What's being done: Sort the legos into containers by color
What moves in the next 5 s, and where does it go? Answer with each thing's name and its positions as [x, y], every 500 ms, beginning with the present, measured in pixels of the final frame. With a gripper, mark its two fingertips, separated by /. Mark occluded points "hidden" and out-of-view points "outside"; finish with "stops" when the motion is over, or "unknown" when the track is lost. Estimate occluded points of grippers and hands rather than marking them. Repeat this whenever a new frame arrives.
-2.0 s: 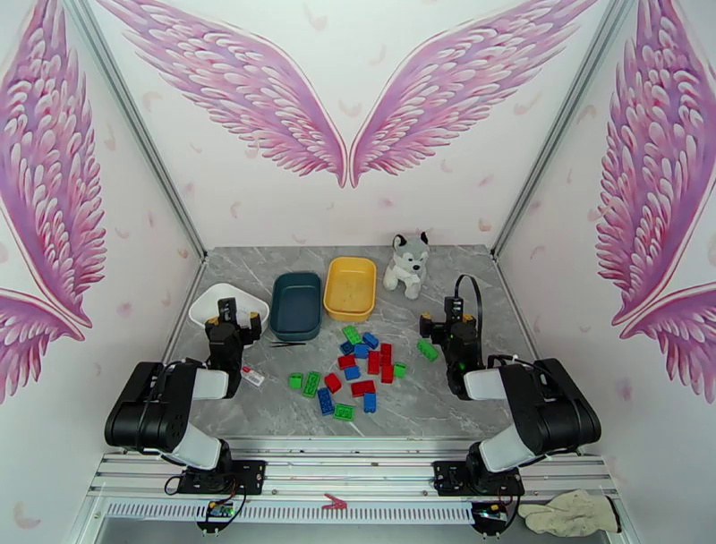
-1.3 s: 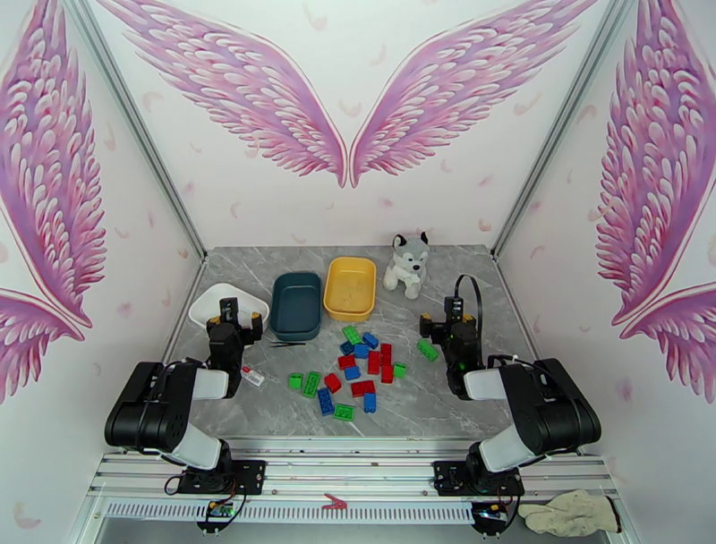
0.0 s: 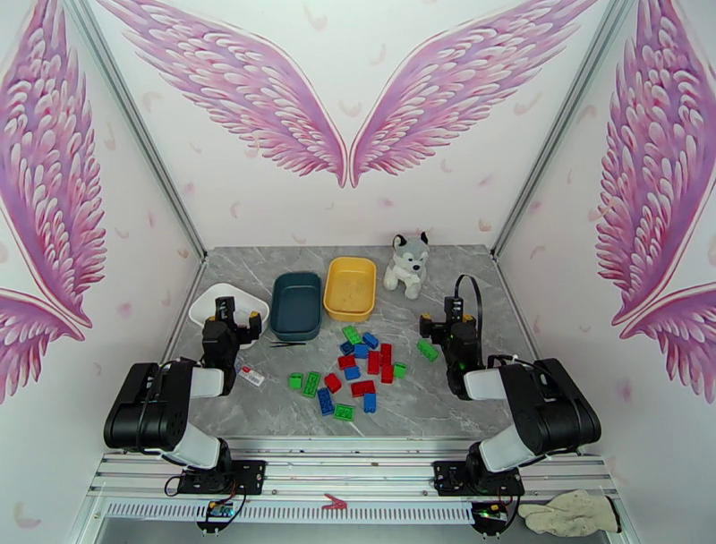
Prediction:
left gripper: [215, 318]/[256, 315] [216, 315]/[255, 310] [217, 310]/[252, 301] [219, 305]/[249, 293] [248, 316]/[279, 304] [280, 326]/[310, 320] [281, 328]/[309, 321] [286, 331]/[313, 324] [291, 333]/[318, 327] [297, 330]/[328, 327] [297, 320]/[325, 314]
right gripper: [425, 317]/[464, 317] [425, 311]/[463, 313] [426, 301]/[461, 306] [426, 292]/[459, 299] [388, 324]/[418, 324] [359, 347]/[387, 341] [346, 385]/[373, 377] [351, 399]/[378, 393] [357, 405]/[379, 400] [360, 387]/[373, 385] [349, 327]/[364, 324]

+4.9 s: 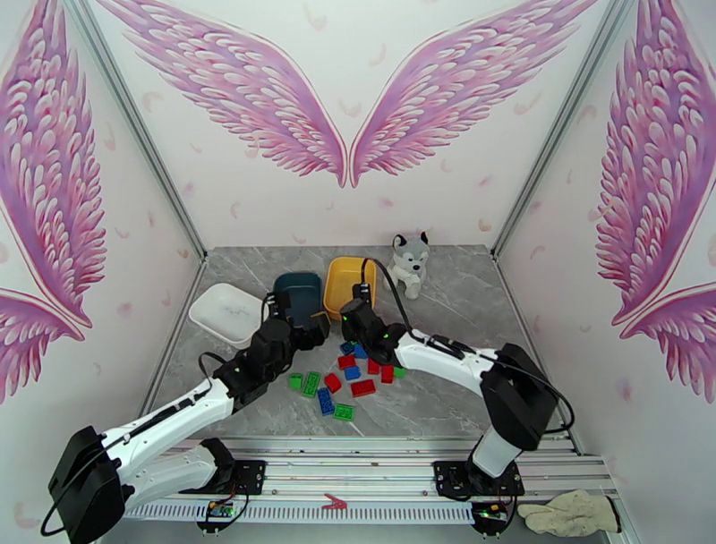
left gripper: [300, 322]/[328, 317] [287, 311]/[314, 304] [281, 309]/[307, 301] [283, 319]/[310, 312] [277, 334]/[304, 327] [262, 356]/[291, 348] [260, 363]/[289, 355] [265, 359]/[293, 351] [272, 358]/[301, 352] [277, 357]/[305, 353] [286, 349]/[313, 344]
right gripper: [350, 332]/[364, 330] [347, 304]/[364, 302] [343, 300]/[363, 297] [338, 334]/[360, 329] [327, 367]/[351, 361] [314, 396]/[338, 388] [315, 408]/[336, 400] [317, 405]/[333, 400] [326, 385]/[339, 381] [347, 325]/[361, 321] [345, 299]/[360, 296]

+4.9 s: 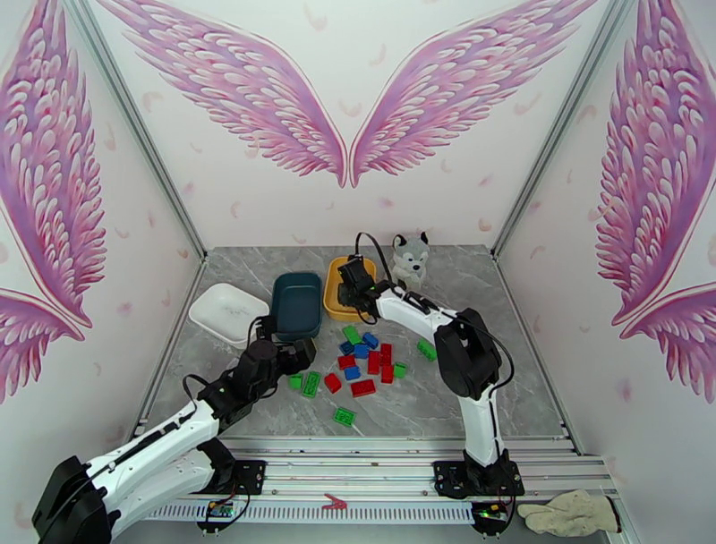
narrow blue lego brick: [370, 340] [370, 340] hidden hidden hidden hidden hidden hidden hidden [360, 309] [360, 310]
left gripper: [285, 348]/[312, 344] [288, 352]/[316, 347] [294, 355]/[323, 352] [302, 358]/[331, 356] [303, 359]/[332, 357] [302, 360]/[332, 358] [302, 360]/[331, 358] [306, 344]/[335, 341] [307, 327]/[336, 324] [295, 336]/[324, 331] [294, 353]/[323, 349]
right gripper: [345, 298]/[358, 294] [345, 306]/[366, 301] [348, 319]/[370, 314] [351, 335]/[372, 329] [356, 337]/[374, 335] [361, 337]/[375, 339] [367, 336]/[377, 343] [367, 320]/[378, 324] [360, 298]/[373, 301] [348, 297]/[369, 294] [352, 335]/[375, 330]

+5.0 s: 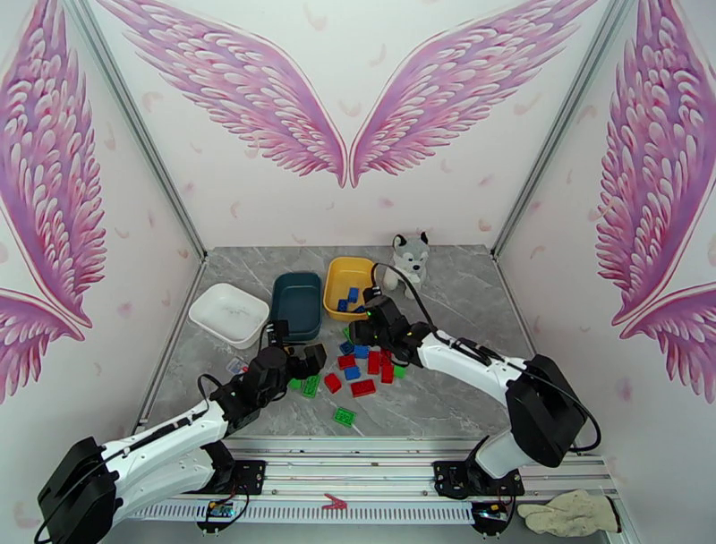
square blue lego brick: [360, 350] hidden hidden hidden hidden hidden [357, 287] stops
left gripper: [294, 353]/[323, 349] [297, 353]/[327, 351] [301, 354]/[330, 352] [303, 356]/[332, 354] [302, 336]/[330, 334] [294, 314]/[323, 310] [293, 324]/[322, 320] [289, 345]/[318, 341] [283, 355]/[312, 350] [286, 356]/[315, 353] [291, 357]/[320, 355]
right gripper: [352, 335]/[375, 330] [352, 347]/[372, 342] [352, 352]/[369, 348] [354, 352]/[369, 349] [354, 337]/[369, 333] [348, 302]/[365, 299] [349, 302]/[370, 298] [346, 344]/[369, 339] [340, 375]/[362, 368] stops

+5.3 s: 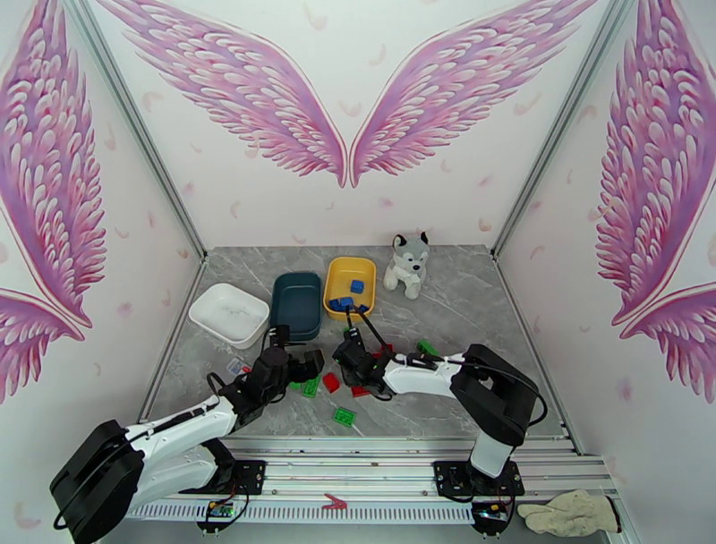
left gripper: [294, 358]/[322, 356] [305, 344]/[335, 343] [299, 335]/[328, 331] [306, 339]/[332, 340] [312, 343]/[336, 349] [320, 345]/[342, 354] [330, 343]/[349, 354] [339, 341]/[355, 355] stops
right gripper: [347, 375]/[361, 372] [354, 357]/[368, 354] [338, 301]/[352, 298] [345, 302]/[362, 299] [352, 302]/[372, 299] [360, 311]/[383, 309] [371, 332]/[395, 331] [382, 353]/[407, 353] [384, 357]/[409, 357] stops

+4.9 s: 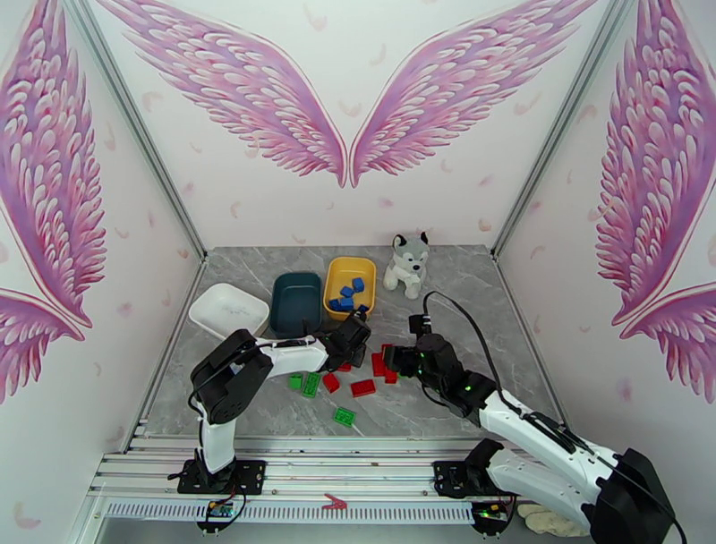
left gripper: [343, 344]/[354, 355] [343, 314]/[355, 323] [342, 281]/[356, 288] [339, 284]/[360, 291] [331, 306]/[356, 313] [308, 354]/[330, 359] [314, 356]/[337, 361] [303, 359]/[327, 361] [288, 362]/[313, 361] [275, 365]/[302, 360] [274, 365]/[301, 360]
right gripper: [387, 357]/[413, 360] [381, 353]/[407, 355] [374, 344]/[401, 344] [378, 341]/[405, 342] [373, 354]/[399, 353] [353, 379]/[379, 372] [341, 382]/[365, 372] [337, 394]/[358, 380] [334, 408]/[353, 391] [332, 420]/[349, 401] [336, 426]/[350, 407]

